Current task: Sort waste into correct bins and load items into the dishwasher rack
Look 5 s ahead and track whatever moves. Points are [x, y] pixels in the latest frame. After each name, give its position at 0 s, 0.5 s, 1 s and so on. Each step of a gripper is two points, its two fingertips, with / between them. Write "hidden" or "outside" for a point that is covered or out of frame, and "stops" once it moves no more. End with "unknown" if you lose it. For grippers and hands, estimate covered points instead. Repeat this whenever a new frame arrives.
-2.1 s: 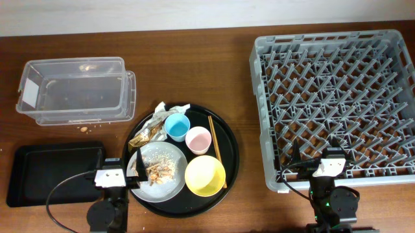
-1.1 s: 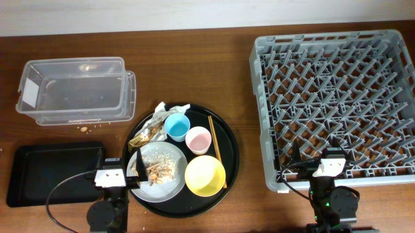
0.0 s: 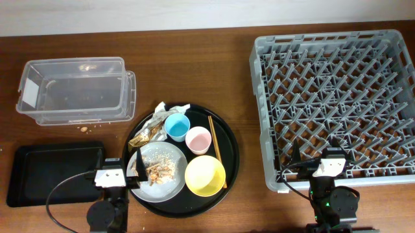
robot's left gripper: [102, 150]/[138, 148] [129, 146]/[163, 156] [172, 162]/[192, 199] [154, 128]/[179, 153] [135, 127]/[166, 138] [135, 129]/[166, 132] [130, 119]/[151, 124] [136, 123]/[154, 131] [137, 125]/[154, 132] [140, 126]/[156, 133] [144, 129]/[156, 135]

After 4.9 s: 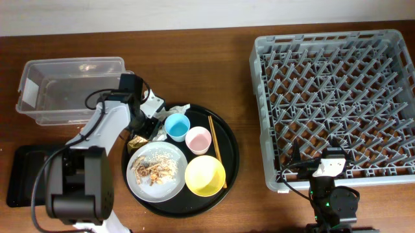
gold and brown wrapper: [144, 137] [142, 139] [134, 131] [132, 130] [138, 139] [143, 146] hidden hidden hidden [72, 100] [72, 100]
large crumpled white napkin: [162, 116] [162, 116] [155, 113] [152, 114] [155, 117] [157, 120] [157, 120] stops
robot's left gripper: [143, 127]/[157, 134] [149, 132]/[151, 133] [143, 111]/[143, 111] [147, 112]/[147, 112] [145, 129]/[149, 130] [149, 130]/[149, 130] [101, 70]/[101, 70] [66, 83]/[83, 65] [109, 119]/[126, 100] [127, 134]/[149, 124] [141, 138]/[160, 131]

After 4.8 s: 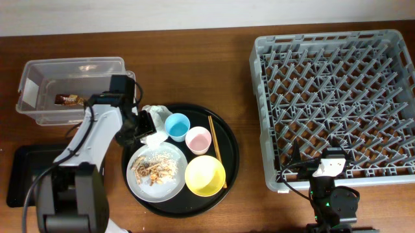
large crumpled white napkin: [155, 120] [153, 116] [144, 103] [130, 87] hidden hidden [80, 93] stops
small crumpled white napkin: [152, 135] [152, 133] [151, 132] [151, 132] [151, 132] [151, 132] [151, 132] [151, 133] [150, 134] [121, 108] [97, 91]
robot's left gripper: [134, 140]/[153, 132] [147, 137]/[156, 134] [145, 118]/[145, 118] [97, 68]/[97, 68] [67, 88]/[88, 70] [109, 134]/[127, 121] [134, 136]/[150, 127] [137, 137]/[152, 128] [141, 140]/[152, 133] [134, 108]/[135, 107] [71, 79]/[72, 78]

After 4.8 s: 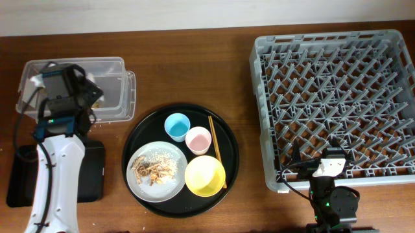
robot's left gripper: [82, 88]/[82, 88] [71, 83]/[79, 72] [42, 140]/[64, 106] [40, 179]/[61, 142] stops
robot's right gripper: [297, 140]/[332, 140] [297, 140]/[332, 140] [297, 140]/[332, 140] [297, 140]/[332, 140] [297, 140]/[332, 140] [268, 156]/[276, 148] [282, 141]/[285, 138] [205, 147]/[235, 139] [173, 187]/[204, 171] [180, 203]/[208, 185] [188, 202]/[205, 188]

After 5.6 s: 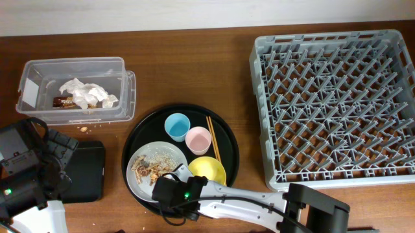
yellow bowl: [206, 176] [208, 163] [288, 96] [327, 67] [307, 90] [319, 98] [324, 105] stops
robot's right gripper: [198, 198]/[203, 193] [188, 191]/[189, 191] [293, 70]/[294, 70] [311, 59]/[311, 59] [319, 84]/[319, 84] [340, 82]/[335, 93] [359, 84]/[370, 99] [303, 80]/[328, 85] [323, 98]/[323, 98] [325, 96]/[325, 96] [311, 83]/[318, 86]

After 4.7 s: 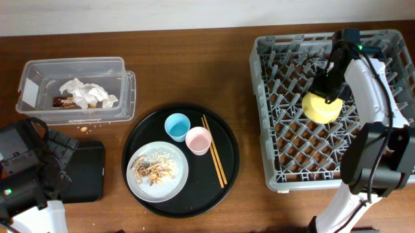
pink cup: [198, 140] [198, 140] [198, 140] [198, 140] [198, 140] hidden hidden hidden [278, 112] [273, 115] [278, 117]
robot's right gripper: [322, 97]/[322, 97] [267, 95]/[292, 95] [195, 144]/[215, 132] [183, 154]/[194, 144] [190, 156]/[197, 149] [200, 150]/[201, 150] [268, 85]/[268, 85] [287, 107]/[287, 107] [285, 110]/[285, 110] [279, 111]/[279, 111] [282, 117]/[283, 123]

